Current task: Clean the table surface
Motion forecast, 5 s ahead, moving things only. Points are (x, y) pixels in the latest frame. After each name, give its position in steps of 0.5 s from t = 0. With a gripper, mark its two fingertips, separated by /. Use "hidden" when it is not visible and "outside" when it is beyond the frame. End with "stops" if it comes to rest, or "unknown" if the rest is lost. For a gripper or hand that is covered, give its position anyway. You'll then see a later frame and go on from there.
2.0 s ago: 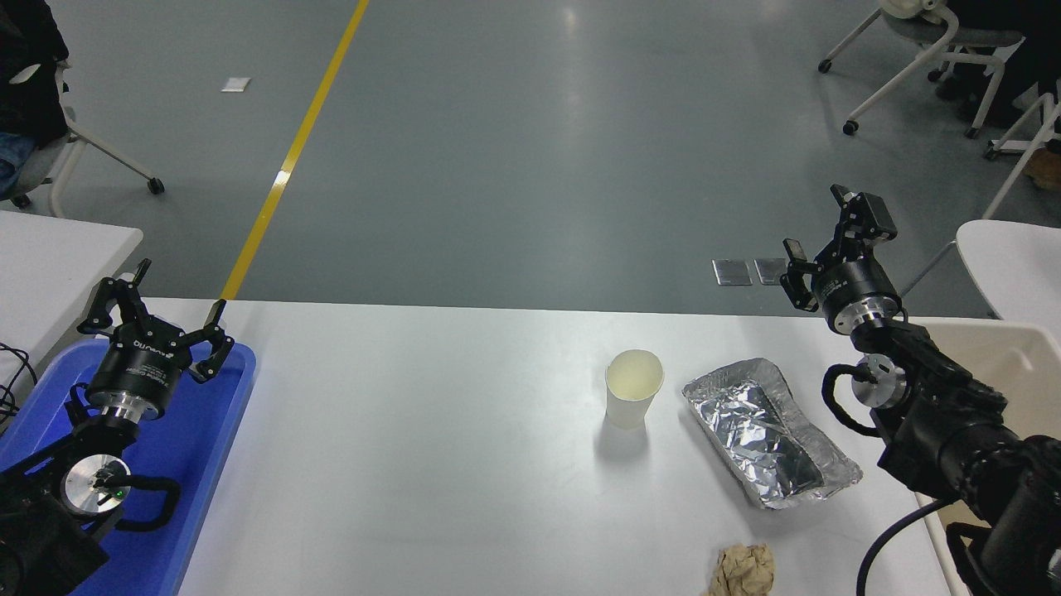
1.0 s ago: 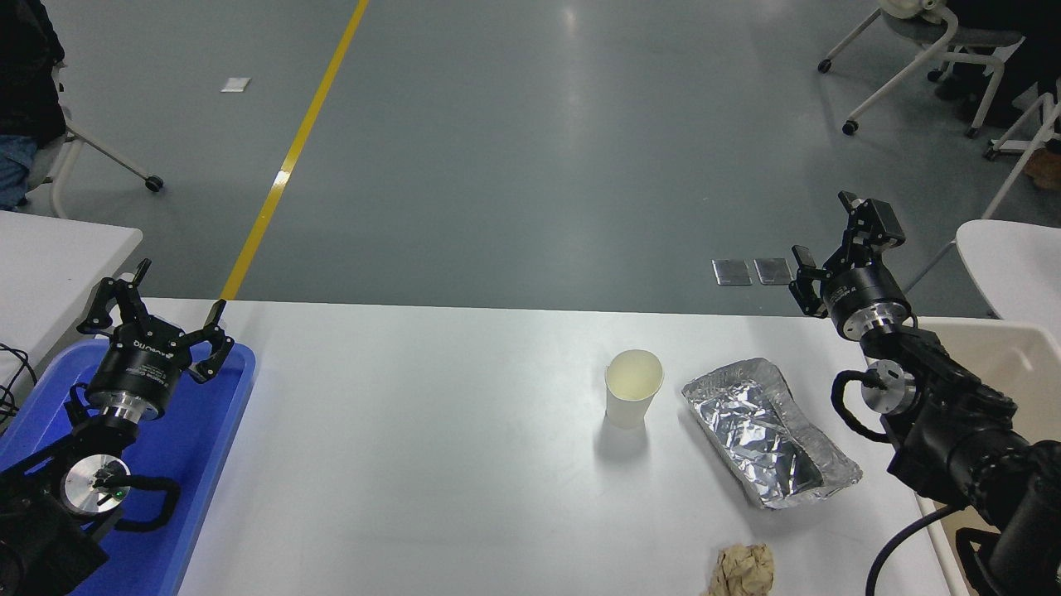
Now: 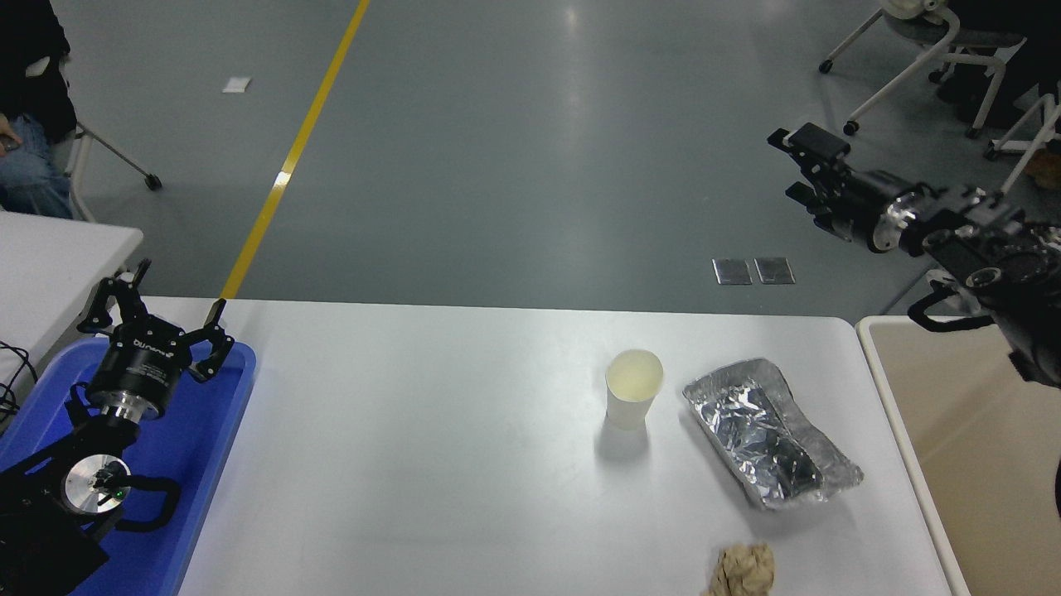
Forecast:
white paper cup: (632, 387) (632, 387) (632, 387) (632, 387) (632, 387) (632, 387) (632, 387) (637, 387) (637, 382) (614, 330) (632, 243)
robot's right gripper: (782, 134)/(793, 185) (658, 183)/(702, 198) (582, 281)/(628, 263) (583, 345)/(625, 319) (601, 368)/(643, 343) (623, 372)/(657, 347) (632, 378)/(663, 354) (647, 373)/(647, 373) (648, 374)/(648, 374) (623, 332)/(623, 332) (637, 227)/(637, 227)

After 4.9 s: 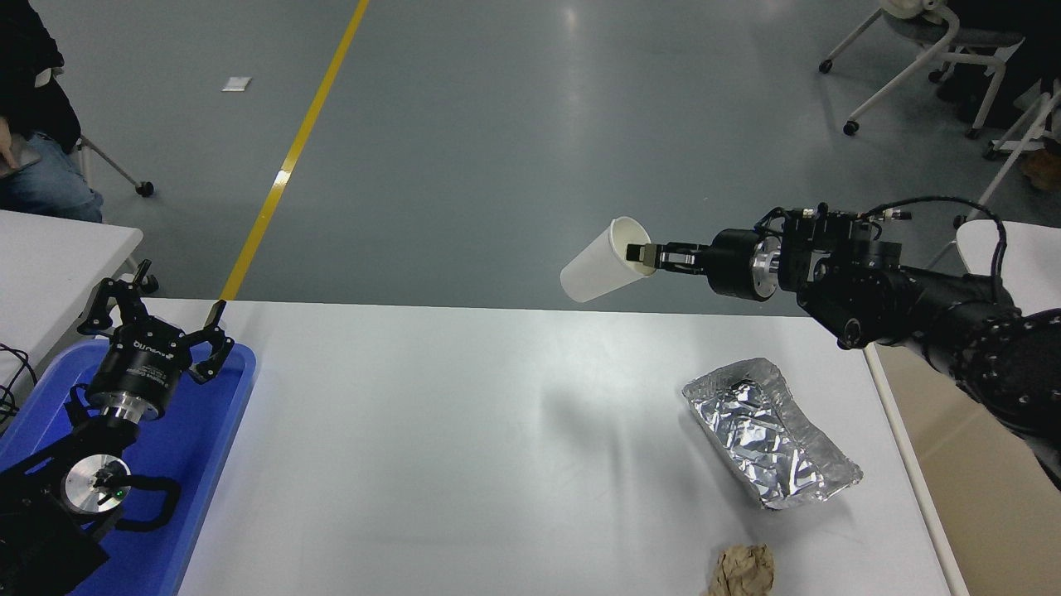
white paper cup: (608, 260) (727, 174) (856, 191) (985, 285) (1059, 394) (1050, 445) (1012, 454) (995, 462) hidden hidden hidden
robot's right gripper: (626, 251)/(626, 251) (734, 163)/(734, 163) (875, 187)/(875, 187) (1004, 277)/(1004, 277) outside outside (1041, 465)/(1041, 465) (1026, 454)/(1044, 472) (1024, 425)/outside (1033, 379)/outside (1043, 323)/(1059, 386)

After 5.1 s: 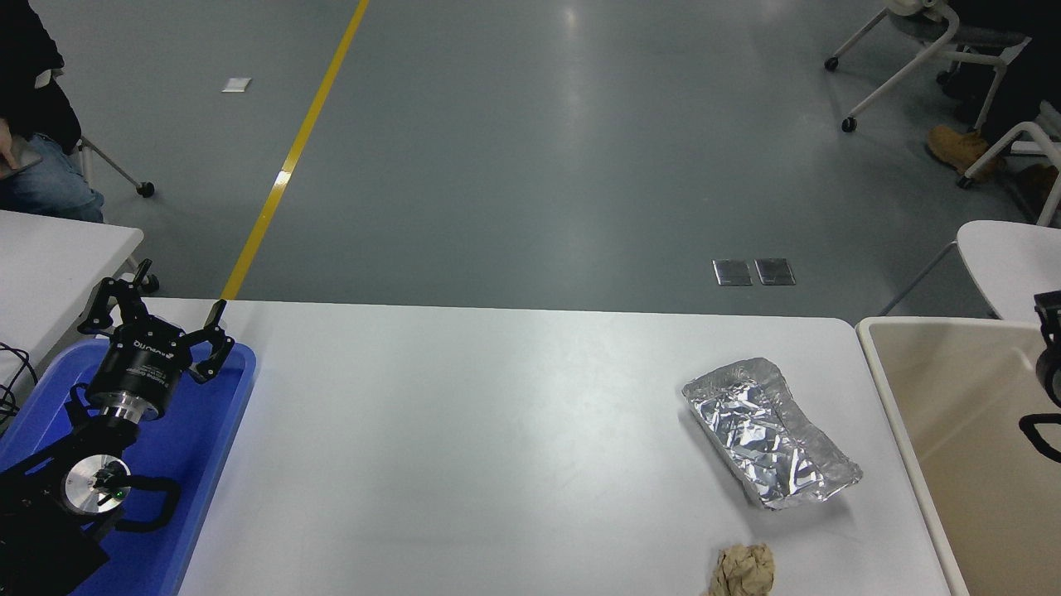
robot's right gripper: (1047, 307)/outside outside (1019, 78)/(1000, 149) (890, 37)/(856, 110) (903, 77)/(845, 140) (921, 181)/(858, 228) (910, 230)/(850, 272) (914, 224)/(853, 268) (916, 179)/(876, 234) (851, 193)/(864, 240) (819, 246)/(865, 256)

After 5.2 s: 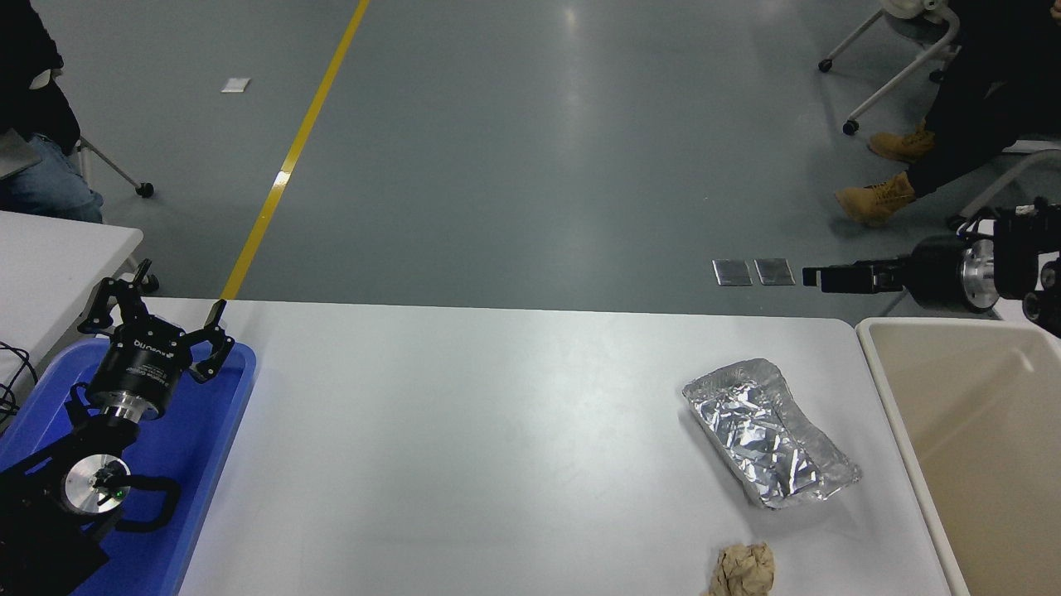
crumpled aluminum foil tray: (768, 434) (768, 434) (768, 434) (768, 434) (764, 437) (758, 441) (747, 419) (747, 350) (797, 256) (873, 201) (957, 228)
robot's right gripper: (807, 270)/(856, 266) (765, 346)/(811, 324) (780, 405)/(825, 382) (772, 434)/(810, 412) (772, 435)/(779, 431) (776, 435)/(776, 435) (768, 419)/(768, 419) (755, 365)/(755, 365) (811, 273)/(811, 273) (878, 214)/(878, 214) (976, 233)/(976, 233)

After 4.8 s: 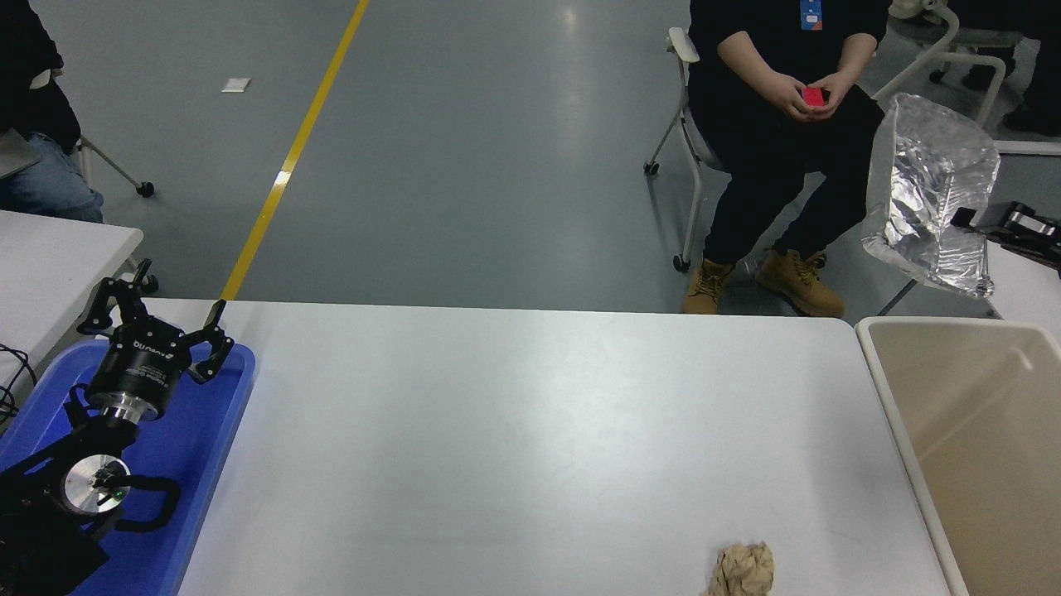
crumpled aluminum foil tray: (930, 195) (1003, 282) (1034, 359) (1009, 412) (985, 427) (967, 437) hidden hidden hidden hidden hidden
robot's right gripper: (939, 212)/(939, 212) (1030, 294)/(1030, 294) outside (1054, 433)/(1054, 433) (1015, 453)/(1015, 453) (1018, 444)/(1030, 454) (1016, 414)/outside (1023, 354)/outside outside outside outside/(979, 54)

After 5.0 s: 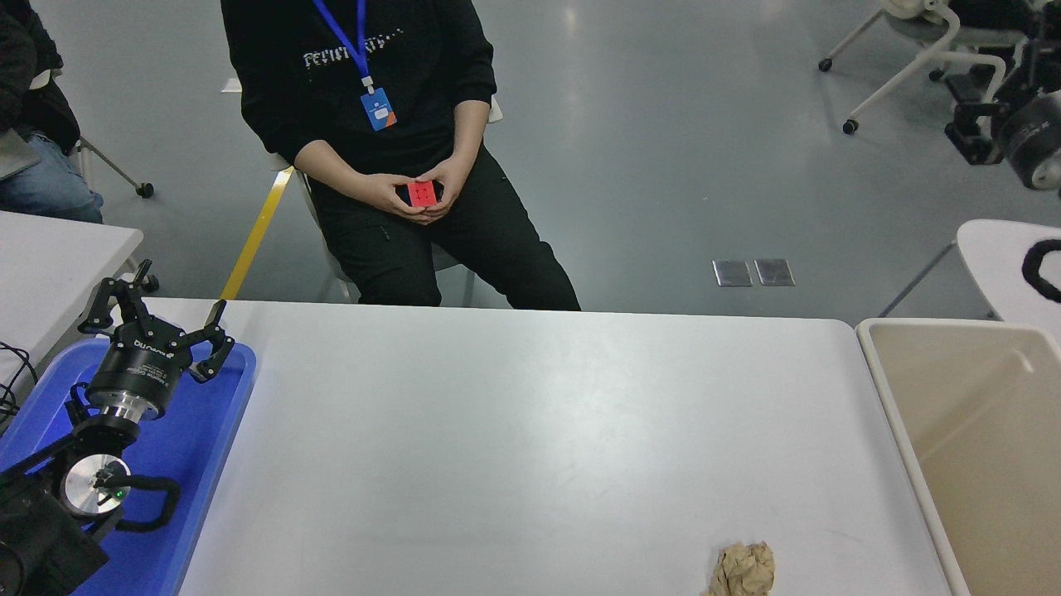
robot's right gripper: outside/(976, 55) (940, 114)/(881, 176) (911, 198)/(849, 246) (906, 223)/(845, 269) (936, 194)/(887, 249) (882, 180)/(892, 233) (810, 287)/(855, 285) (805, 458)/(841, 426) (801, 568)/(832, 532) (760, 589)/(788, 550) (743, 594)/(771, 555)

